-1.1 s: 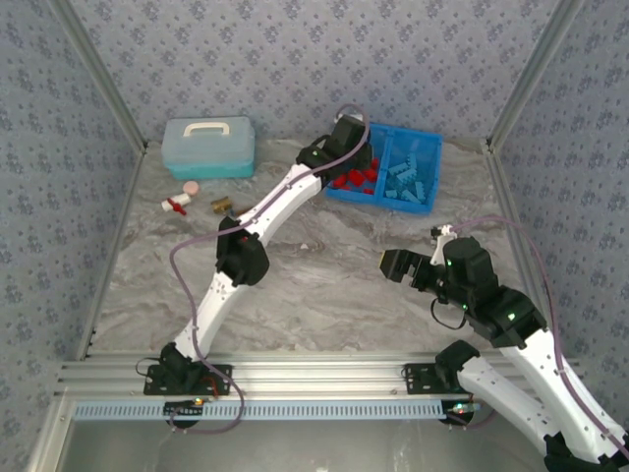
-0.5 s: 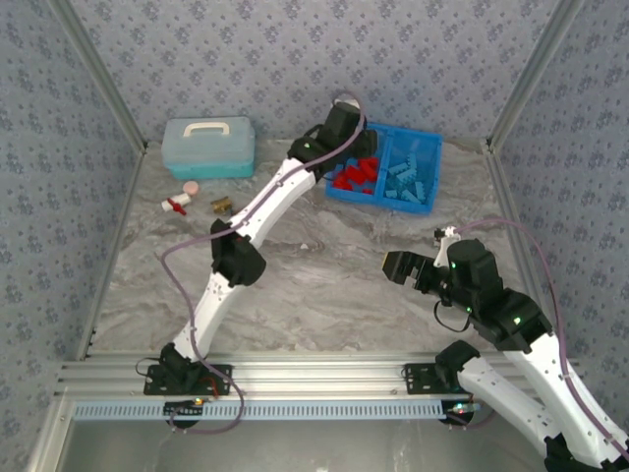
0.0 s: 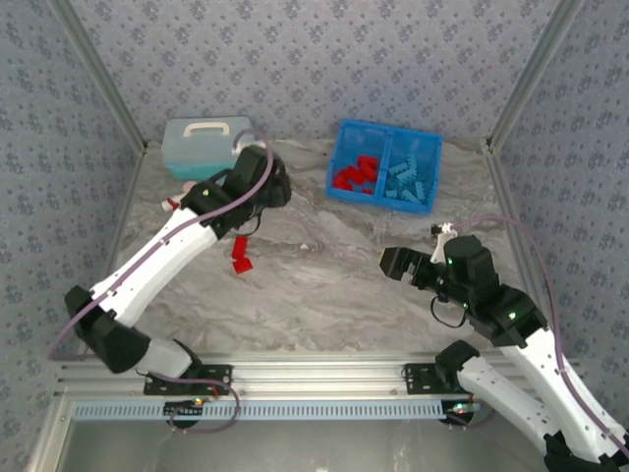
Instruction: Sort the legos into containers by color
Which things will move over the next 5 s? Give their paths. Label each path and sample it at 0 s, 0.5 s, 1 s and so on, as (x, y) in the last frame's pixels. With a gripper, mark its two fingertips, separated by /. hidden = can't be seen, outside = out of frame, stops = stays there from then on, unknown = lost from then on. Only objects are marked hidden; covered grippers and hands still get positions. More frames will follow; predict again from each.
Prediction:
small red lego brick: (243, 265) hidden hidden hidden hidden hidden hidden (349, 171) stops
robot's left gripper: (258, 187)/(281, 184) (219, 274)/(249, 263) (226, 273)/(252, 260) (232, 272)/(250, 265) (235, 267)/(248, 261) (279, 200)/(291, 194) (347, 157)/(360, 154) (349, 145)/(365, 145) (340, 130)/(369, 131) (272, 168)/(308, 169) (221, 250)/(256, 249)
robot's right gripper: (383, 255)/(413, 263) (380, 255)/(410, 264) (380, 256)/(410, 264) (382, 257)/(412, 265) (382, 257)/(412, 265) (383, 257)/(412, 265) (384, 258)/(414, 267) (389, 262)/(420, 271) (391, 263)/(423, 272) (391, 261)/(422, 271) (384, 262)/(414, 271)

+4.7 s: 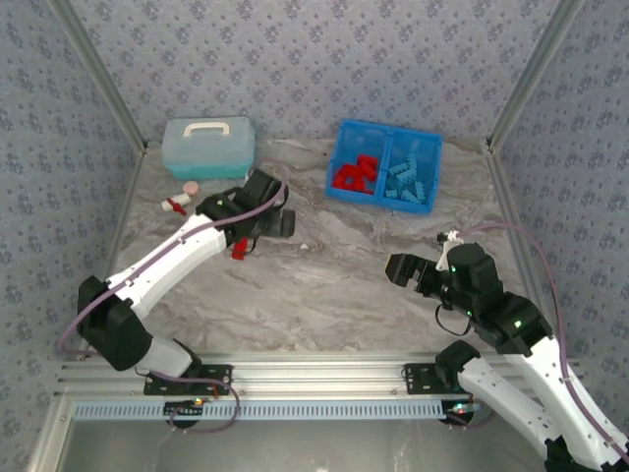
long red lego brick: (240, 248) (240, 248) (240, 248) hidden hidden hidden hidden (356, 159) stops
robot's left gripper: (250, 219)/(284, 221) (219, 248)/(253, 245) (230, 257)/(252, 255) (241, 245)/(251, 243) (310, 171)/(321, 170) (344, 149)/(353, 148) (347, 130)/(369, 127) (332, 118)/(367, 120) (247, 206)/(285, 214) (170, 247)/(208, 243) (162, 256)/(197, 249)
robot's right gripper: (390, 262)/(420, 271) (370, 266)/(399, 270) (350, 274)/(381, 271) (355, 270)/(387, 269) (360, 268)/(392, 267) (367, 271)/(399, 272) (369, 272)/(401, 273) (387, 268)/(423, 271) (441, 250)/(478, 265) (445, 244)/(478, 257) (425, 226)/(459, 231)

